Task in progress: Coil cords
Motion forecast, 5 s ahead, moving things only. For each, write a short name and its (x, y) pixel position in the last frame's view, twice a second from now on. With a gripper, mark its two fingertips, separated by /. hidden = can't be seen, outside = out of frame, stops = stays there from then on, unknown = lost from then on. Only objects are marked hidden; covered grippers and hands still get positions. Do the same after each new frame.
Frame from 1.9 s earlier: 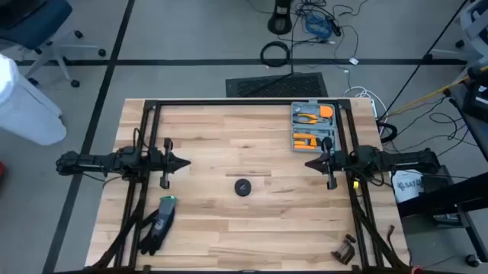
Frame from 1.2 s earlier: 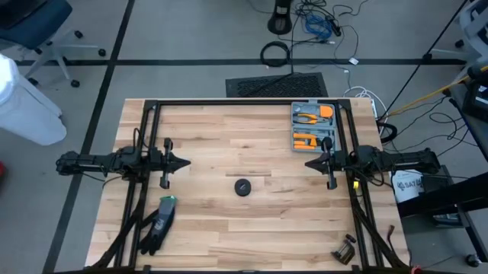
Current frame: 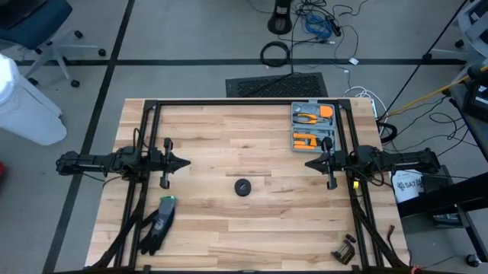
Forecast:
robot's left gripper: (191, 164)/(191, 164) (191, 164)/(191, 164) (191, 164)/(191, 164) (191, 164)/(191, 164) (191, 164)/(191, 164) (191, 164)/(191, 164) (191, 163)/(191, 163) (188, 157)/(188, 157) (172, 138)/(172, 139) (180, 132)/(180, 133) (222, 170)/(222, 170)

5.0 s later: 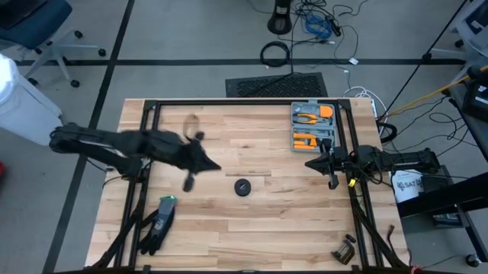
robot's left gripper: (222, 170)/(222, 170) (235, 184)/(235, 184) (238, 181)/(238, 181) (234, 185)/(234, 187) (234, 188)/(234, 196) (236, 190)/(234, 198) (239, 186)/(236, 195) (242, 187)/(239, 194) (241, 187)/(240, 190) (243, 188)/(242, 189) (246, 191)/(246, 191)
robot's right gripper: (305, 164)/(305, 164) (311, 159)/(311, 159) (306, 146)/(306, 146) (285, 170)/(285, 170) (280, 187)/(280, 187) (279, 189)/(279, 189) (277, 189)/(277, 189) (277, 193)/(277, 193) (277, 193)/(277, 193) (276, 190)/(276, 190) (272, 188)/(272, 187)

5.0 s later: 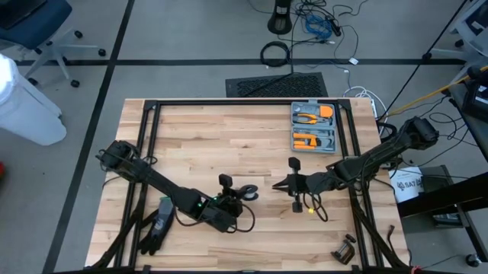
black spool of wire: (249, 193) (257, 205) (258, 208) (259, 212) (261, 214) (260, 214) (262, 214) (264, 210) (266, 197) (267, 186) (267, 181)
robot's left gripper: (246, 191)/(246, 191) (253, 202)/(253, 203) (253, 204)/(253, 205) (257, 208)/(257, 209) (257, 209)/(256, 209) (256, 209)/(255, 209) (257, 208)/(257, 209) (255, 208)/(254, 213) (256, 206)/(255, 214) (257, 202)/(257, 209) (256, 199)/(256, 206)
robot's right gripper: (272, 188)/(272, 187) (265, 199)/(265, 192) (268, 207)/(268, 201) (270, 208)/(269, 202) (270, 208)/(269, 201) (269, 210)/(268, 203) (268, 209)/(268, 205) (268, 205)/(268, 205) (270, 193)/(270, 193) (276, 182)/(276, 182) (275, 176)/(275, 176)

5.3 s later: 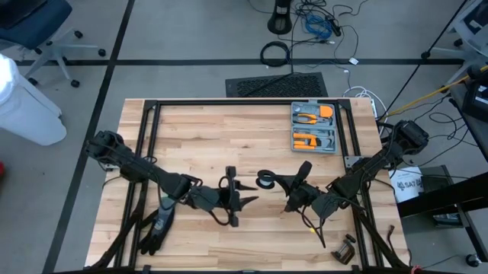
black spool of wire: (265, 180) (262, 184) (261, 185) (260, 184) (260, 184) (258, 180) (258, 180) (258, 180) (258, 180) (257, 185) (256, 185)
robot's left gripper: (258, 190)/(258, 197) (259, 189)/(259, 196) (260, 198)/(259, 205) (261, 189)/(261, 195) (262, 185)/(262, 189) (260, 178)/(260, 182) (259, 175)/(259, 178) (259, 174)/(259, 178) (259, 174)/(259, 178) (252, 180)/(252, 182) (251, 182)/(252, 184)
robot's right gripper: (274, 176)/(274, 176) (269, 181)/(269, 181) (269, 183)/(269, 183) (269, 183)/(269, 183) (268, 179)/(268, 179) (266, 176)/(266, 176) (266, 175)/(266, 175) (266, 175)/(266, 175) (266, 175)/(266, 175) (265, 181)/(265, 181) (264, 182)/(264, 182)

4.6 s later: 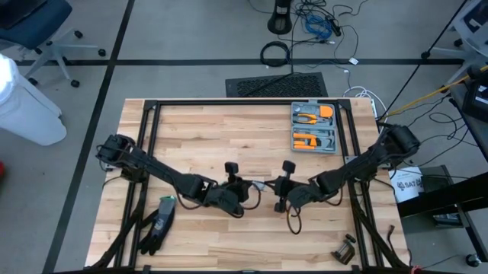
black spool of wire: (257, 186) (256, 185) (256, 185) (256, 185) (256, 186) (256, 186) (256, 186) (260, 177) (266, 163) (268, 168) (268, 178)
robot's left gripper: (251, 181)/(251, 183) (251, 181)/(252, 184) (251, 179)/(253, 187) (253, 179)/(254, 187) (254, 176)/(256, 184) (254, 180)/(254, 181) (253, 181)/(253, 182) (244, 177)/(244, 179) (232, 180)/(232, 182) (230, 197)/(230, 199) (265, 202)/(268, 216)
robot's right gripper: (264, 182)/(264, 182) (264, 181)/(264, 181) (263, 181)/(263, 181) (263, 181)/(263, 181) (263, 181)/(263, 181) (263, 181)/(263, 181) (263, 181)/(263, 181) (259, 172)/(259, 172) (276, 153)/(276, 153) (280, 165)/(280, 165) (277, 172)/(277, 172)

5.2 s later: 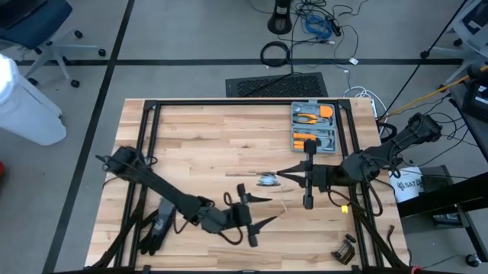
black spool of wire: (268, 180) (268, 180) (263, 179) (264, 180) (264, 177) (264, 175) (264, 171) (265, 165) (264, 163) (265, 183) (277, 183)
robot's left gripper: (272, 200)/(276, 217) (274, 188)/(280, 204) (278, 187)/(282, 199) (279, 195)/(279, 195) (256, 195)/(256, 195) (223, 182)/(223, 182) (228, 182)/(228, 183) (250, 214)/(250, 215) (226, 199)/(226, 199) (208, 185)/(208, 185) (230, 201)/(230, 201)
robot's right gripper: (277, 173)/(277, 173) (277, 173)/(277, 173) (272, 173)/(272, 173) (273, 173)/(273, 173) (273, 171)/(273, 171) (273, 171)/(273, 171) (274, 168)/(274, 168) (276, 153)/(276, 153) (273, 160)/(273, 160) (275, 177)/(275, 177) (287, 177)/(287, 177)

